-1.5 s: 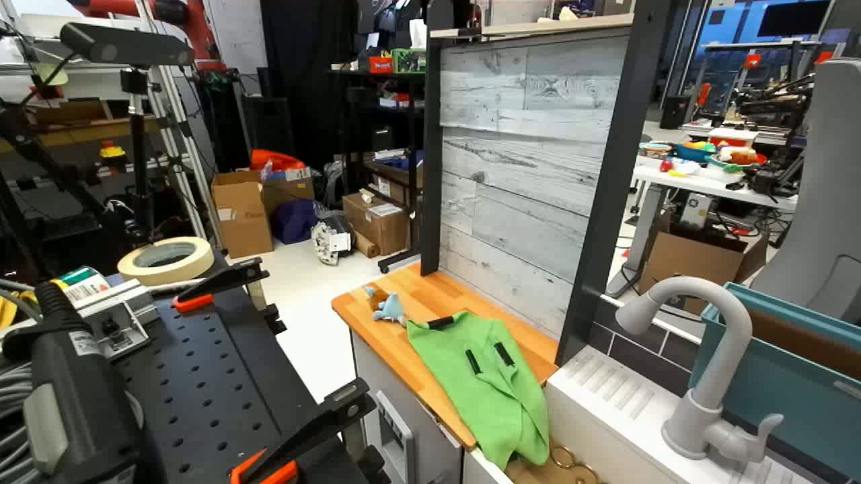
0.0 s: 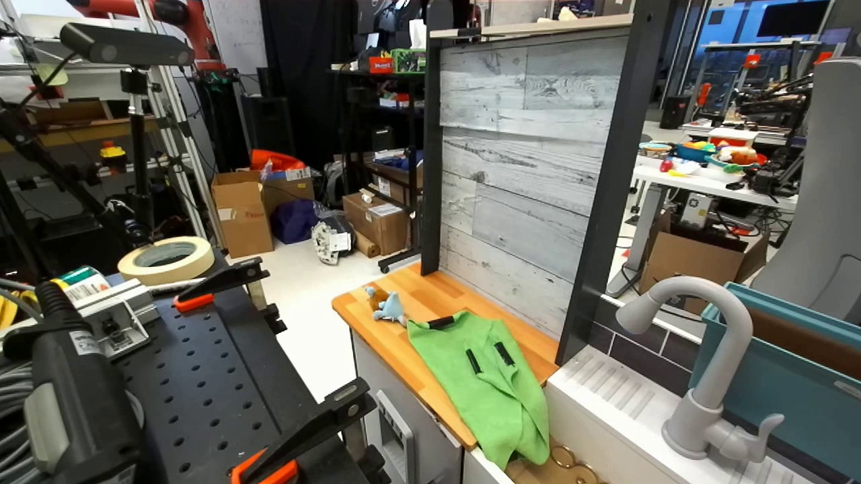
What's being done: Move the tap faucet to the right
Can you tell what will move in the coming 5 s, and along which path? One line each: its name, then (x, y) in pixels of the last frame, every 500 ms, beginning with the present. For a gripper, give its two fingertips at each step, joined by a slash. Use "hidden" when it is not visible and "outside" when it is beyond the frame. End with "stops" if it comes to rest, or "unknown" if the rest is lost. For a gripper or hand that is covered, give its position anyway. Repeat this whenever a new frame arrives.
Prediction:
gripper: outside/(349, 0) (445, 120)/(449, 102) (519, 217)/(541, 173) (622, 288)/(650, 228) (664, 309)/(696, 251) (654, 301)/(681, 250) (659, 320)/(683, 276) (665, 315)/(673, 297) (665, 314)/(668, 301) (670, 328)/(665, 314) (680, 341)/(671, 326)

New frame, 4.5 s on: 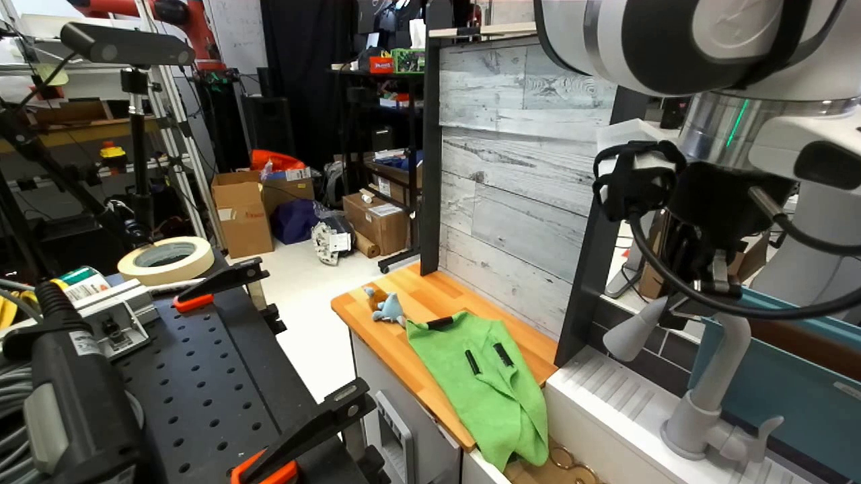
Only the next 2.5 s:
gripper: (669, 327)/(665, 313) (680, 341)/(670, 326) (685, 344)/(675, 329) (708, 369)/(678, 335) (740, 410)/(662, 347) outside/(628, 396)

